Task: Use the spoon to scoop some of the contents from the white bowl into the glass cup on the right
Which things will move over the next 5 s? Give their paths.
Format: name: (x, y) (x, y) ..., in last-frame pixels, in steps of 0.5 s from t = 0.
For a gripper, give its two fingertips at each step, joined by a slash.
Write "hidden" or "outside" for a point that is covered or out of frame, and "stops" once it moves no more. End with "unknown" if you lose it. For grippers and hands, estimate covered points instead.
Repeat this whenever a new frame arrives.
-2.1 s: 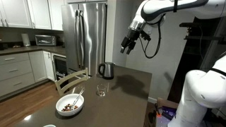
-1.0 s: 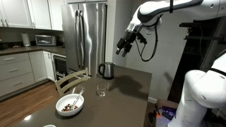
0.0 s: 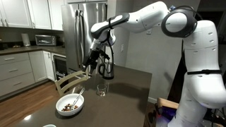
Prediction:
gripper: (90, 74)/(84, 72) (85, 77)/(79, 74) (82, 79)/(76, 77) (83, 86)/(76, 84) (86, 87)/(77, 86) (87, 89)/(79, 88) (87, 90)/(79, 89) (84, 90)/(77, 89) (83, 90)/(76, 87) (83, 91)/(76, 88) (83, 92)/(75, 89)

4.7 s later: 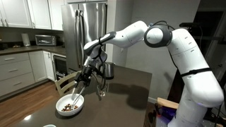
metal spoon: (77, 99) (77, 99) (77, 99) (77, 99) (77, 99) (76, 99) (76, 98) (78, 95) (80, 92) (81, 93) (79, 96)
gripper: (83, 91)/(75, 88) (83, 93)/(75, 90) (83, 93)/(75, 90) (84, 92)/(75, 90) (83, 95)/(76, 93) (81, 94)/(79, 94) (80, 93)/(80, 93) (82, 87)/(81, 87) (85, 81)/(84, 81) (85, 83)/(84, 83) (83, 88)/(82, 89)

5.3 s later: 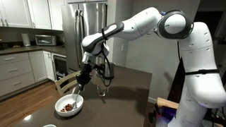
metal spoon: (77, 98) (75, 99) (73, 100) (74, 98) (75, 97) (77, 95) (78, 94) (78, 94) (78, 95) (77, 96) (75, 98)
gripper: (81, 90)/(81, 90) (81, 92)/(80, 92) (79, 92)/(78, 92) (79, 89)/(78, 89) (78, 86)/(78, 86) (84, 87)/(83, 87) (82, 82)/(82, 82) (82, 82)/(82, 82) (82, 85)/(82, 85) (81, 88)/(80, 88) (78, 94)/(77, 94)

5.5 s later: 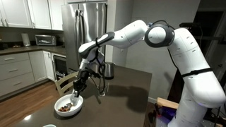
metal spoon: (73, 100) (72, 96) (71, 94) (71, 90) (73, 84) (79, 81) (86, 80) (90, 78) (93, 77) (96, 76) (98, 77)
gripper: (77, 97)/(77, 97) (78, 93)/(78, 93) (78, 91)/(77, 90) (78, 86)/(77, 86) (80, 78)/(80, 78) (86, 76)/(86, 76) (92, 77)/(91, 77) (97, 76)/(96, 75) (99, 74)/(98, 74) (103, 74)/(103, 74) (104, 75)/(104, 74)

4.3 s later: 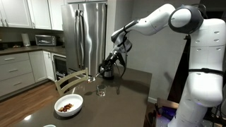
metal spoon: (96, 76) (98, 76) (100, 78) (102, 77) (104, 77) (105, 78) (106, 79) (107, 79) (108, 80) stops
gripper: (102, 74)/(101, 74) (104, 74)/(104, 74) (105, 76)/(105, 76) (107, 76)/(107, 75) (109, 75)/(109, 75) (110, 76)/(110, 75) (110, 75)/(110, 75) (110, 76)/(109, 76) (111, 78)/(111, 78) stops

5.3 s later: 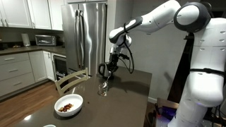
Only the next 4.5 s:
metal spoon: (107, 81) (103, 75) (93, 77) (82, 88) (78, 94) (77, 97) (77, 100) (76, 103) stops
gripper: (111, 77)/(111, 77) (107, 72)/(107, 72) (97, 72)/(96, 72) (87, 82)/(86, 82) (82, 94)/(82, 94) (82, 101)/(82, 101) (84, 98)/(83, 98) (89, 95)/(85, 94) (93, 86)/(86, 87) (92, 73)/(86, 75)

